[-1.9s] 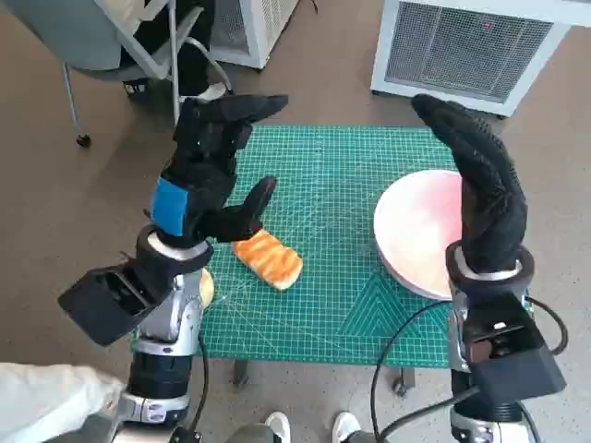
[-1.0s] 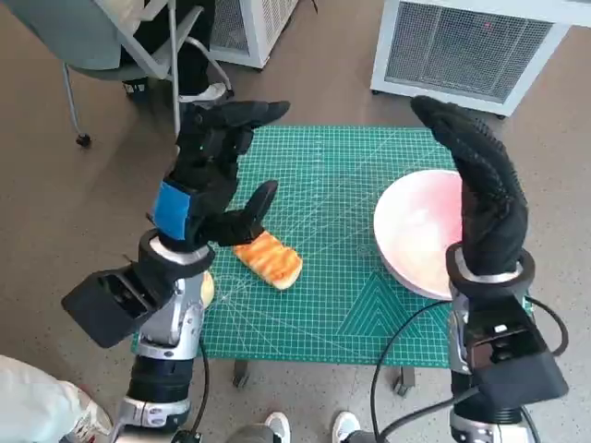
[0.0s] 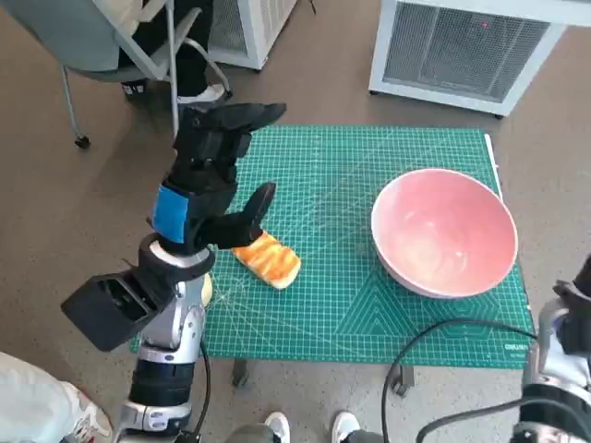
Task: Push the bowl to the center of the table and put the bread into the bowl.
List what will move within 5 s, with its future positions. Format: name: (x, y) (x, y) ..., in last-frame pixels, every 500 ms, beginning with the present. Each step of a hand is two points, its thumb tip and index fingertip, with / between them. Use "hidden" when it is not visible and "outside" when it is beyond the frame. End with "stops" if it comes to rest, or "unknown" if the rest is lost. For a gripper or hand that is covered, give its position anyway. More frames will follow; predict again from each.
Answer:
pink bowl: (446, 235) (446, 235) (446, 235) (432, 230) (409, 221) (385, 218) (360, 215) stops
hand on the left: (272, 185)/(284, 107) (269, 184)/(281, 107) (264, 181)/(273, 103) (259, 180)/(266, 102) (253, 181)/(258, 103) (250, 183)/(252, 106) (247, 185)/(247, 110) (240, 212)/(257, 149) (234, 239)/(268, 189) (227, 267)/(279, 228) (235, 265)/(285, 230)
hand on the right: outside (589, 242)/(588, 221) (583, 222)/(554, 205) (558, 204)/(520, 190) (521, 186)/(485, 177) (494, 168)/(458, 161) (470, 149)/(433, 144) (498, 145)/(445, 125) (527, 141)/(457, 105) (555, 137)/(469, 86) (547, 142)/(462, 91)

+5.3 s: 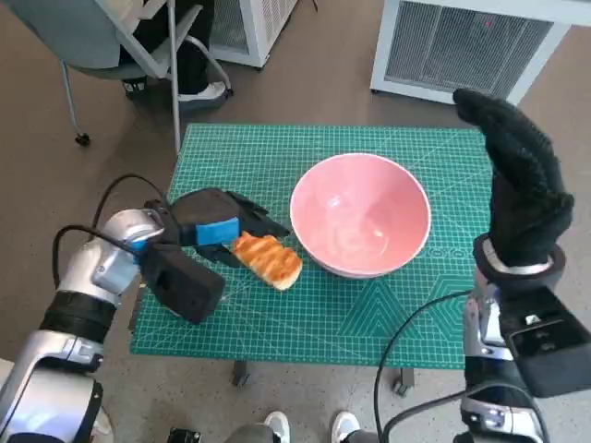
long striped bread: (268, 257) (268, 257) (260, 260) (245, 246) (240, 195) (274, 161) (313, 181) (352, 200) (352, 208) (346, 213) (353, 214)
hand on the left: (240, 264)/(289, 232) (248, 268)/(297, 238) (244, 270)/(285, 246) (229, 258)/(268, 233) (221, 212)/(267, 176) (255, 180)/(304, 140) (293, 195)/(342, 161) (330, 209)/(380, 182) (325, 202)/(384, 164) (295, 194)/(361, 142) (209, 204)/(266, 144)
hand on the right: (542, 145)/(457, 94) (536, 151)/(452, 102) (541, 155)/(456, 105) (545, 157)/(460, 106) (546, 156)/(462, 106) (544, 157)/(459, 108) (541, 161)/(456, 111) (539, 164)/(453, 115) stops

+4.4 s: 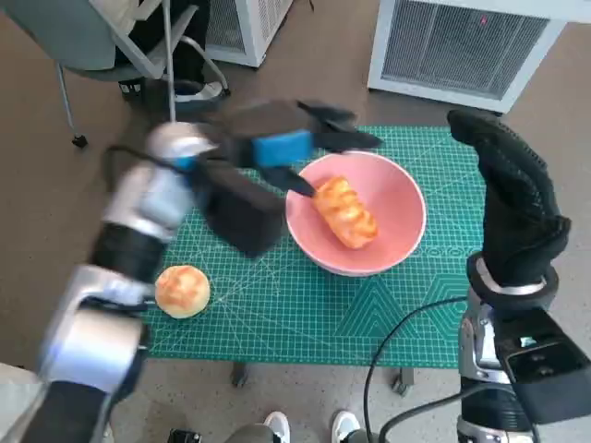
long striped bread: (344, 212) (352, 214) (355, 217) (350, 223) stops
round bread bun: (187, 289) (187, 289) (187, 289) (187, 289) (187, 289) (187, 289) (184, 284) (190, 267) (251, 214) (311, 162) (354, 179)
hand on the left: (312, 192)/(380, 142) (226, 202)/(285, 143) (171, 229)/(222, 166) (161, 282)/(208, 221) (169, 300)/(218, 244) (179, 309)/(225, 261) (180, 306)/(220, 270) (188, 288)/(221, 264) (246, 238)/(283, 216) (305, 187)/(345, 167) (348, 202)/(390, 184)
hand on the right: (537, 166)/(451, 115) (537, 167)/(449, 117) (536, 168)/(447, 118) (533, 168)/(444, 119) (533, 167)/(443, 118) (535, 168)/(445, 119) (536, 168)/(446, 119) (535, 168)/(446, 119) (531, 165)/(442, 118) (526, 163)/(439, 116) (536, 165)/(445, 115)

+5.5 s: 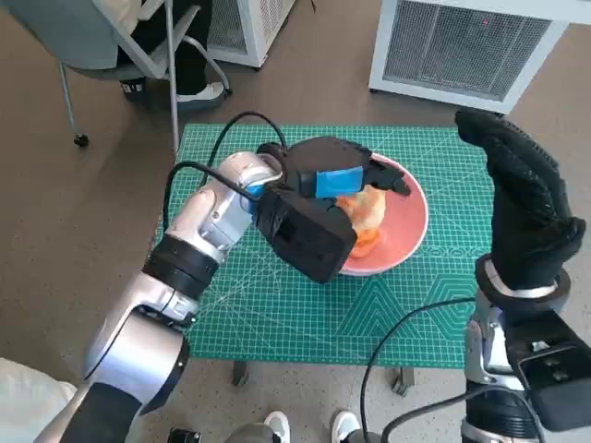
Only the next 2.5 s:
round bread bun: (360, 205) (371, 210) (381, 215) (390, 220) stops
hand on the left: (349, 220)/(408, 192) (334, 199)/(373, 150) (319, 179)/(338, 109) (306, 163)/(310, 76) (301, 164)/(309, 79) (296, 165)/(308, 81)
hand on the right: (550, 167)/(459, 115) (558, 155)/(467, 103) (565, 142)/(474, 91) (570, 129)/(479, 79) (566, 117)/(474, 68) (563, 107)/(469, 59)

